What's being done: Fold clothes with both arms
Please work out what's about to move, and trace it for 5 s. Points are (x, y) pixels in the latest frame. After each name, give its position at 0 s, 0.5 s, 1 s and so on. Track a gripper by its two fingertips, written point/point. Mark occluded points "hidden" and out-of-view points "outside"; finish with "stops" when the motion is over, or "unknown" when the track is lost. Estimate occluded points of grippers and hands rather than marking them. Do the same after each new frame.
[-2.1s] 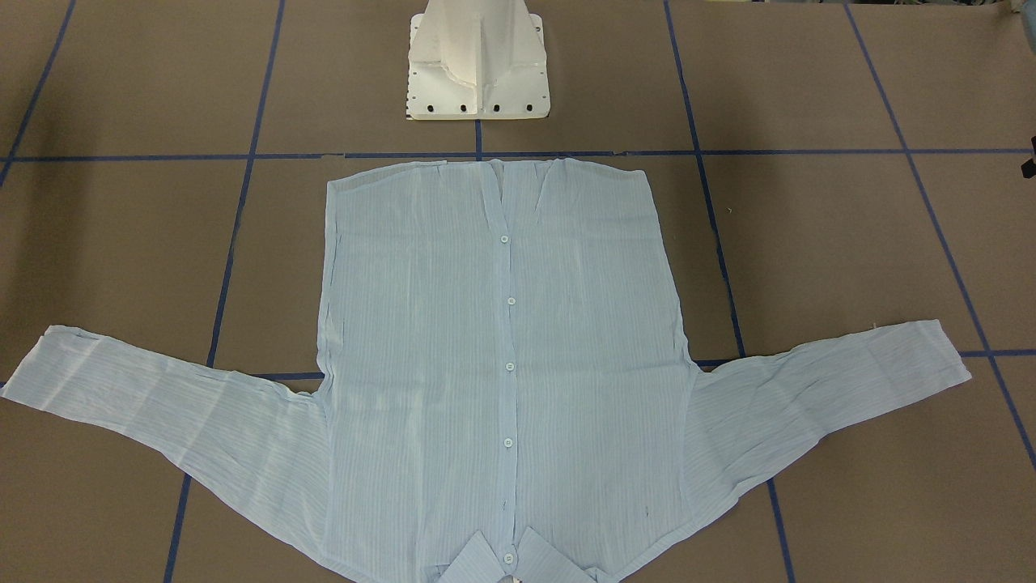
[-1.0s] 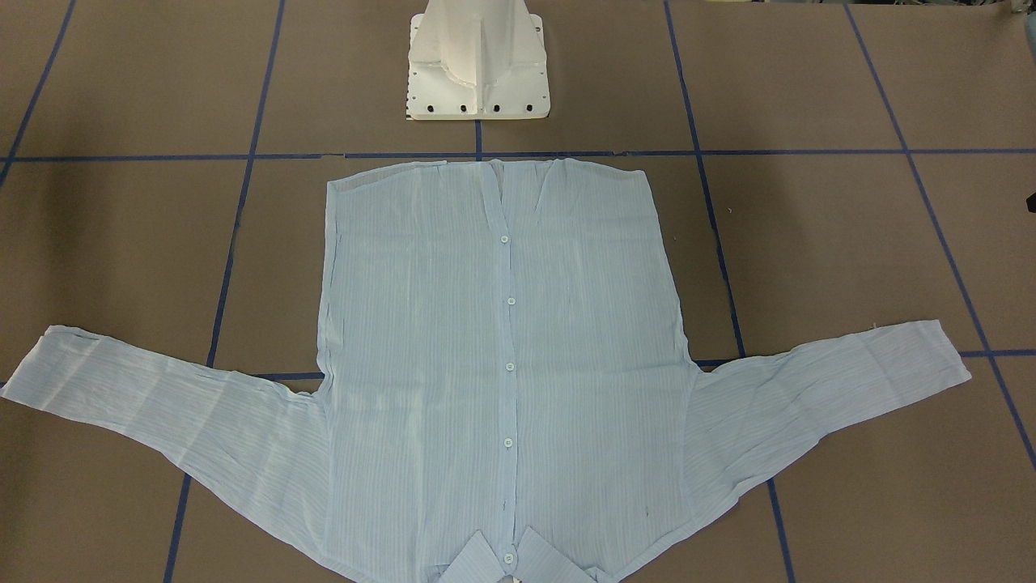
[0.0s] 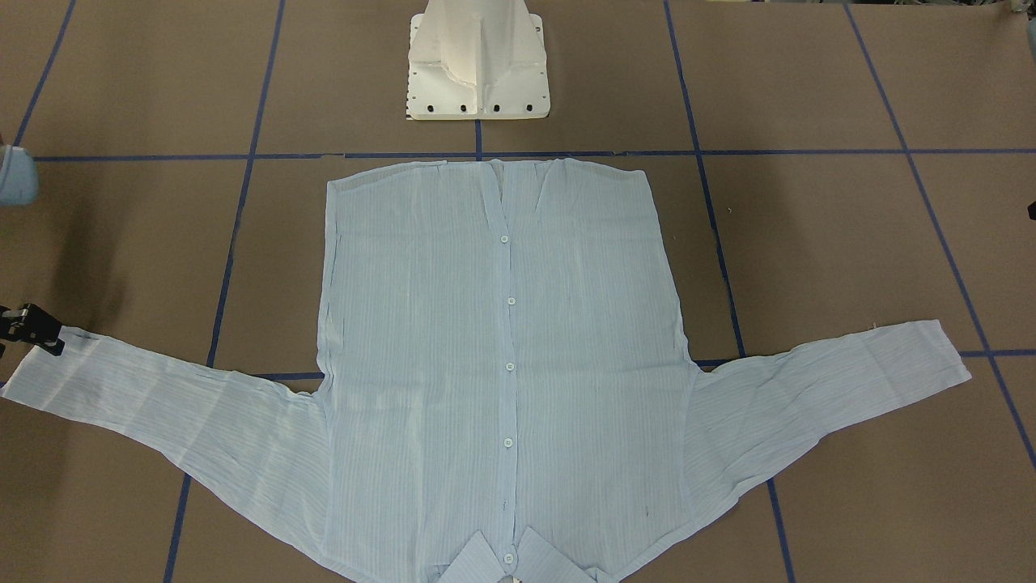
light blue button-up shirt: (500, 382) (500, 382) (500, 382) (500, 382) (506, 383) (512, 384) (520, 383) (528, 381) (534, 379) stops
robot's right gripper: (60, 349)/(3, 353) (65, 346)/(14, 349) (66, 345)/(25, 347) (55, 347)/(52, 347) (70, 346)/(69, 346) (148, 360)/(147, 360) (324, 356)/(323, 356) (464, 367)/(463, 367) (562, 340)/(562, 341) (588, 319)/(588, 320) (619, 308)/(596, 318)

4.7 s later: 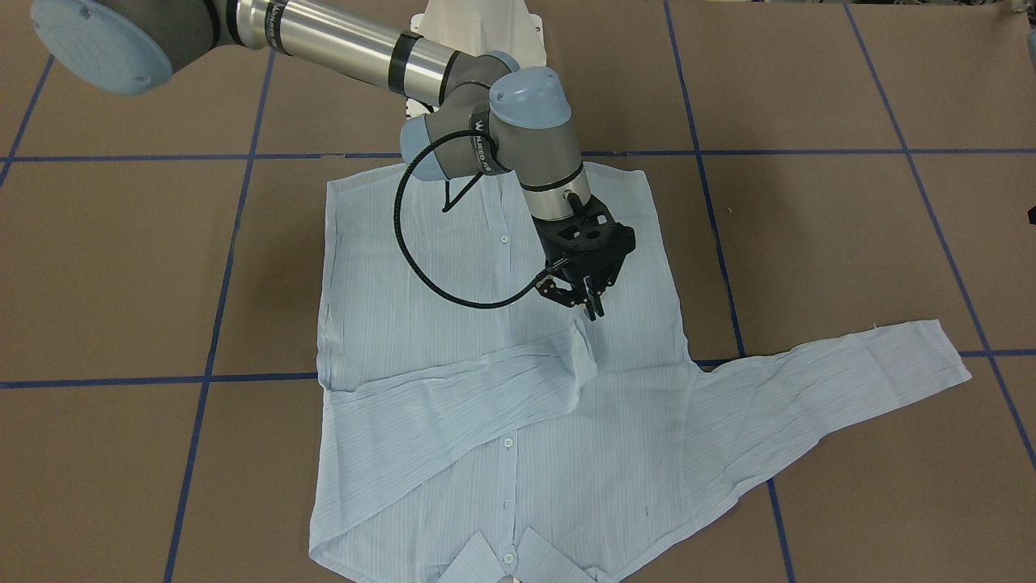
robot's left gripper: outside/(1033, 220) outside/(1034, 224) outside/(1030, 258) outside/(1003, 278) (1022, 332)/(962, 321) (999, 338)/(944, 333) (971, 335)/(919, 329) (953, 336)/(918, 331) (944, 335)/(921, 332) (931, 331)/(930, 331) (912, 334)/(911, 334)
robot's right gripper: (597, 316)/(594, 318) (631, 300)/(589, 317) (568, 317)/(503, 328) (378, 376)/(302, 386) (146, 382)/(63, 399) (31, 362)/outside stops

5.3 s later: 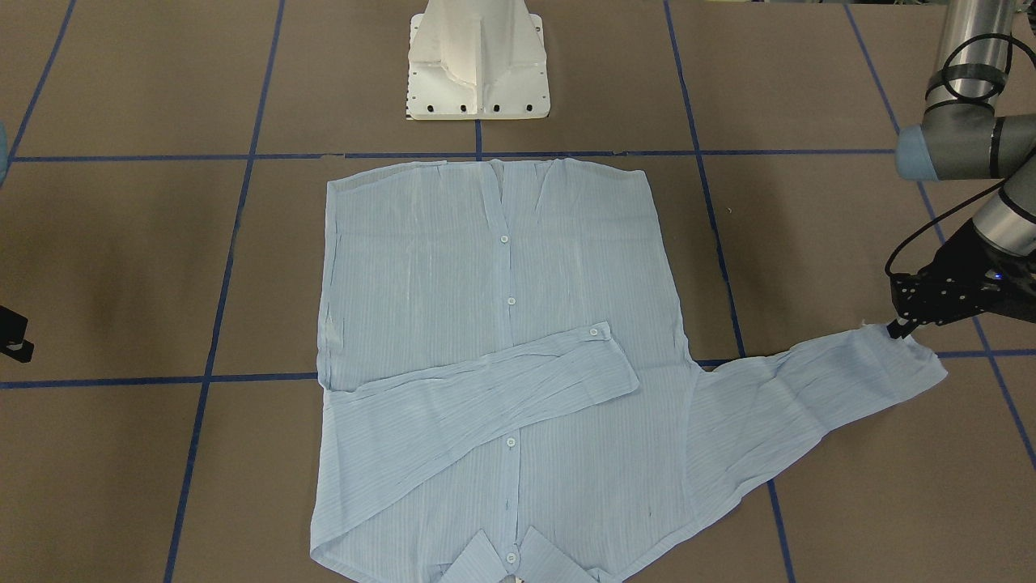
light blue button-up shirt: (536, 377) (526, 377) (516, 376) (508, 376) stops
robot's left gripper: (892, 336)/(891, 336) (768, 338)/(767, 338) (596, 319)/(595, 319) (484, 315)/(483, 315) (451, 282)/(425, 282) (466, 273)/(410, 268) (515, 291)/(459, 283) (565, 299)/(509, 287) (617, 282)/(561, 267) (656, 229)/(601, 214) (660, 184)/(609, 176)
robot's right gripper: (28, 355)/outside (27, 353)/outside (27, 353)/outside (26, 354)/outside (28, 354)/outside (38, 352)/outside (109, 341)/(31, 349) (204, 335)/(130, 342) (252, 296)/(183, 299) (284, 214)/(222, 213) (287, 182)/(232, 182)

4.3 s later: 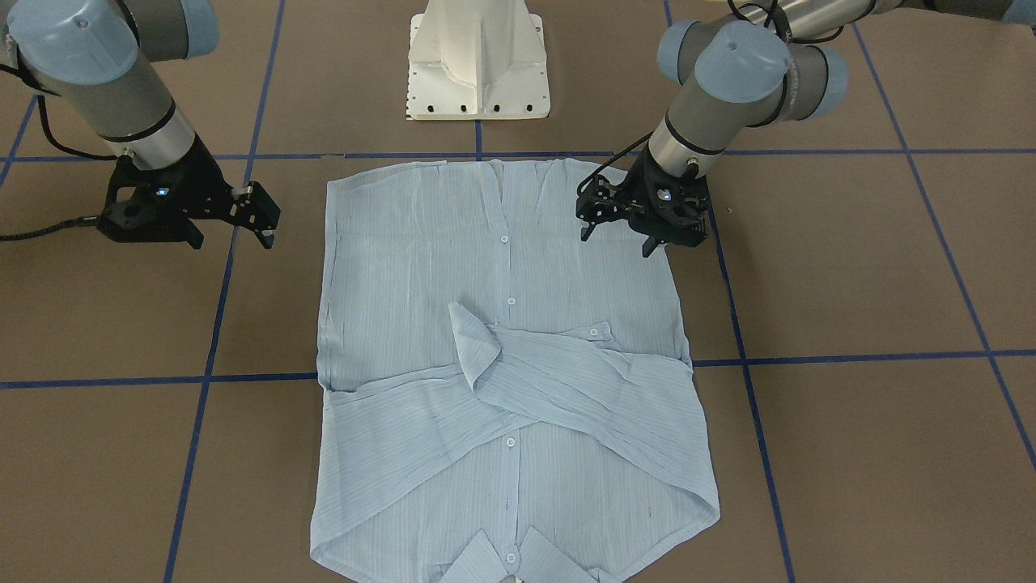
robot's left gripper: (642, 255)/(586, 240) (662, 196)/(609, 184) (662, 182)/(612, 176) (665, 182)/(617, 180) (659, 184)/(619, 184) (646, 186)/(626, 186) (641, 185)/(629, 185) (633, 182)/(633, 182) (629, 178)/(629, 178) stops
robot's right gripper: (269, 246)/(204, 247) (291, 192)/(233, 191) (291, 177)/(237, 177) (297, 174)/(244, 174) (297, 173)/(244, 173) (297, 173)/(244, 173) (296, 173)/(243, 173) (299, 174)/(247, 173) (328, 192)/(286, 192) (347, 194)/(312, 195) (351, 189)/(322, 190)

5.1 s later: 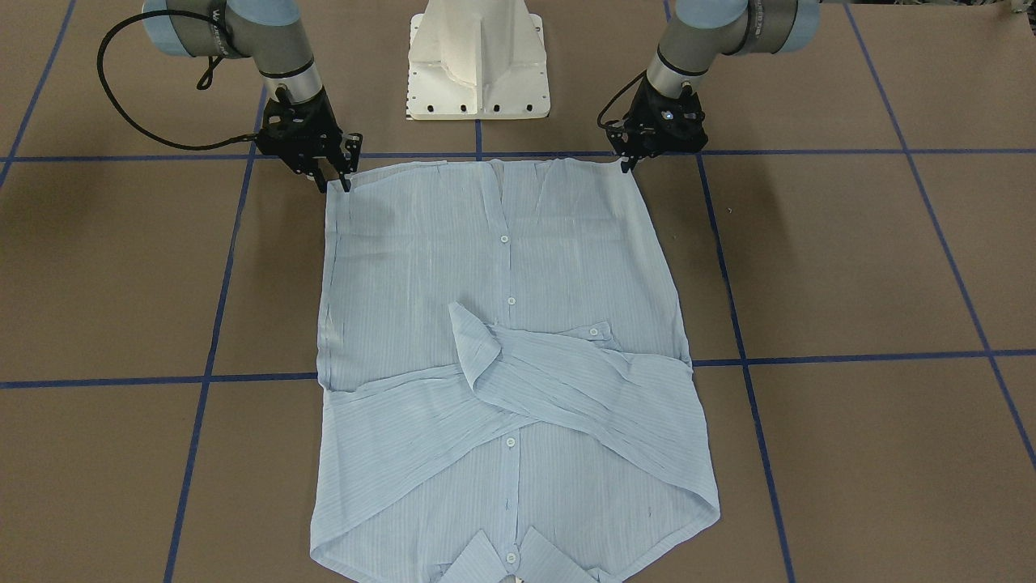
light blue button-up shirt: (507, 376) (502, 366) (498, 356) (485, 283) (478, 255) (479, 275) (483, 300) (486, 323) stops
robot's left gripper: (624, 172)/(624, 172) (624, 172)/(624, 172) (617, 150)/(616, 150) (606, 53)/(606, 53) (605, 31)/(604, 31) (613, 94)/(613, 94) (625, 158)/(625, 158) (634, 243)/(633, 243) (637, 322)/(637, 322) (668, 347)/(668, 347) (675, 351)/(674, 351)
robot's right gripper: (348, 190)/(325, 191) (329, 191)/(329, 191) (320, 168)/(320, 168) (293, 59)/(293, 59) (294, 33)/(294, 33) (287, 84)/(287, 84) (307, 171)/(307, 171) (316, 268)/(315, 268) (310, 332)/(309, 332) (302, 348)/(301, 348) (286, 354)/(286, 354)

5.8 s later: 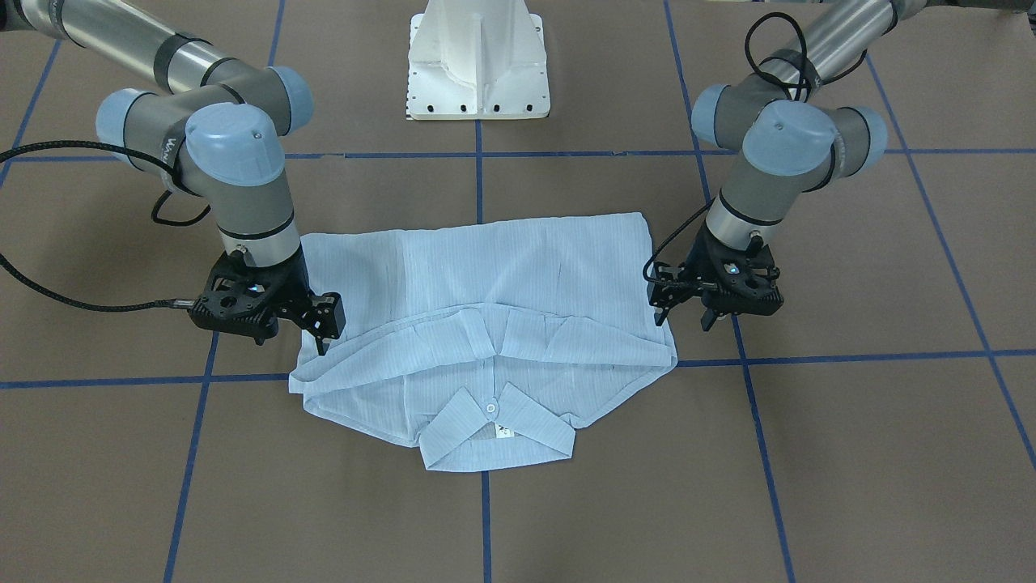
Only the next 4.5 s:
light blue button-up shirt: (484, 329) (484, 329) (484, 329) (484, 329) (485, 329) (522, 330) (561, 354) (600, 393) (616, 409) (616, 409)
robot's left gripper: (700, 329)/(661, 324) (706, 259)/(654, 250) (665, 227)/(616, 221) (644, 223)/(609, 219) (627, 222)/(624, 221) (668, 238)/(668, 238) (768, 337)/(768, 337) (799, 471)/(798, 471) (820, 485)/(793, 480) (843, 444)/(777, 429)
robot's right gripper: (320, 351)/(267, 343) (323, 342)/(258, 335) (322, 342)/(257, 336) (322, 342)/(258, 336) (323, 341)/(259, 335) (327, 339)/(263, 333) (333, 338)/(269, 332) (344, 336)/(280, 331) (399, 345)/(336, 336) (482, 374)/(425, 355)

